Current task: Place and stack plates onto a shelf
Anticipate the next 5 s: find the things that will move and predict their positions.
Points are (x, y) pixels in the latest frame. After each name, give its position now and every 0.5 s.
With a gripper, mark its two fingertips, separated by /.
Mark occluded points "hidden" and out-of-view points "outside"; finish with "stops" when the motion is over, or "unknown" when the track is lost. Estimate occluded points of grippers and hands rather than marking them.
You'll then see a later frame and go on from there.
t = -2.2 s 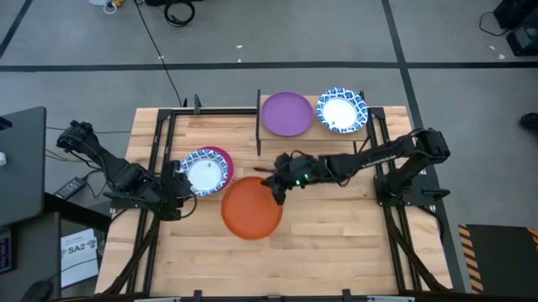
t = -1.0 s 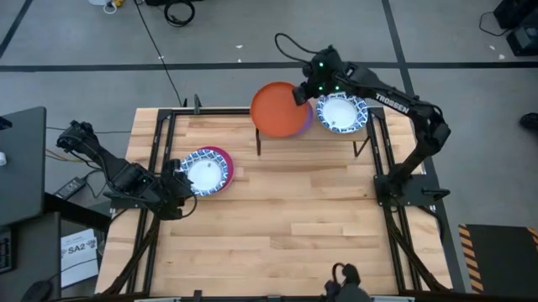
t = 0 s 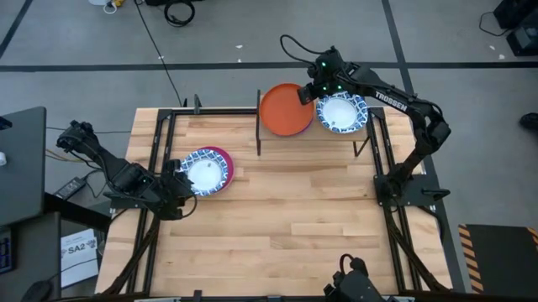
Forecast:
robot's left gripper: (194, 184)/(194, 195) (193, 184)/(194, 195) (193, 184)/(194, 195) (193, 184)/(194, 195) (193, 184)/(194, 195) (193, 184)/(194, 195) (192, 187)/(193, 198) (195, 188)/(196, 198) (202, 189)/(204, 199) (205, 187)/(208, 197) (211, 183)/(214, 192)

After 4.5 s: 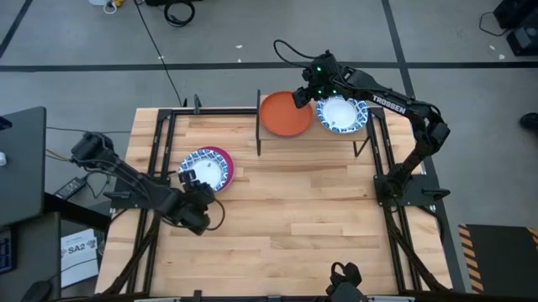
blue and white patterned plate: (204, 172) (204, 172) (204, 172) (203, 172) (204, 171) (204, 169) (206, 168) (213, 169) (223, 169) (241, 168) (249, 163)
robot's left gripper: (205, 187)/(208, 197) (211, 183)/(214, 192) (215, 180)/(218, 189) (217, 182)/(221, 190) (217, 182)/(220, 188) (216, 183)/(217, 185) (213, 184)/(214, 185) (216, 182)/(217, 183) (227, 183)/(228, 184) (242, 184)/(242, 185) (249, 180)/(249, 182)
robot's right gripper: (293, 96)/(301, 92) (293, 96)/(301, 92) (293, 96)/(301, 92) (293, 96)/(301, 92) (293, 96)/(301, 92) (293, 97)/(300, 93) (286, 105)/(293, 101) (277, 120)/(284, 117) (271, 132)/(278, 130) (264, 149)/(272, 147) (263, 159)/(271, 158)

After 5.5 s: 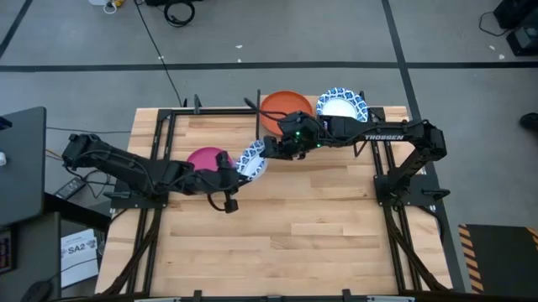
blue and white patterned plate: (250, 161) (250, 159) (249, 159) (248, 159) (248, 156) (249, 152) (262, 132) (300, 106) (335, 97) (344, 96) (341, 98)
robot's right gripper: (260, 156)/(268, 157) (261, 154)/(266, 155) (262, 155)/(264, 155) (263, 154)/(263, 154) (263, 153)/(263, 153) (263, 149)/(263, 149) (277, 130)/(277, 130) (323, 102)/(323, 102) (349, 103)/(349, 103) (364, 104)/(364, 104) (363, 107)/(363, 107)

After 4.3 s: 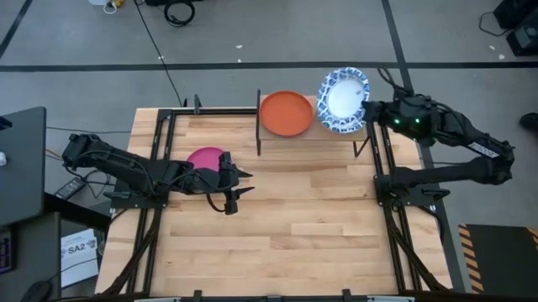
blue and white patterned plate: (345, 96) (342, 97) (340, 99) (338, 102) (341, 100) (343, 100) (342, 103) (341, 108) stops
robot's right gripper: (361, 103)/(361, 103) (362, 108)/(362, 108) (359, 109)/(359, 109) (354, 113)/(354, 113) (356, 112)/(356, 112) (358, 112)/(358, 112) (358, 112)/(358, 112) (357, 112)/(358, 115) (357, 112)/(362, 114) (349, 126)/(357, 123) (351, 124)/(360, 121)

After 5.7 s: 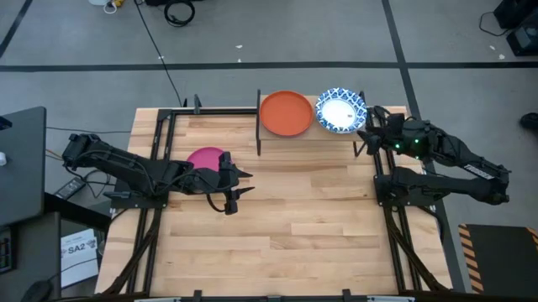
robot's left gripper: (253, 176)/(254, 187) (252, 177)/(254, 187) (244, 177)/(245, 188) (215, 155)/(219, 163) (197, 143)/(203, 149) (193, 139)/(199, 145) (193, 143)/(199, 149) (193, 148)/(199, 154) (194, 151)/(198, 155) stops
robot's right gripper: (357, 131)/(365, 128) (338, 144)/(342, 140) (311, 175)/(312, 168) (292, 201)/(292, 192) (280, 208)/(281, 199) stops

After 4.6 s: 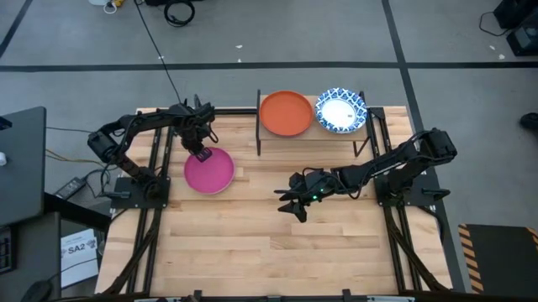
pink plate: (208, 170) (208, 169) (205, 169) (207, 168) (211, 169) (219, 173) (227, 181) stops
robot's left gripper: (195, 153)/(196, 153) (194, 154)/(194, 154) (190, 151)/(190, 151) (190, 149)/(190, 150) (194, 153)/(194, 153) (202, 157)/(202, 157) (212, 164)/(212, 164) stops
robot's right gripper: (278, 210)/(279, 201) (278, 210)/(279, 201) (278, 210)/(279, 201) (278, 210)/(279, 201) (273, 197)/(277, 189) (269, 183)/(274, 177) (270, 177)/(275, 172) (269, 177)/(274, 173) (247, 184)/(254, 178) (247, 178)/(253, 172) (251, 174)/(258, 169)

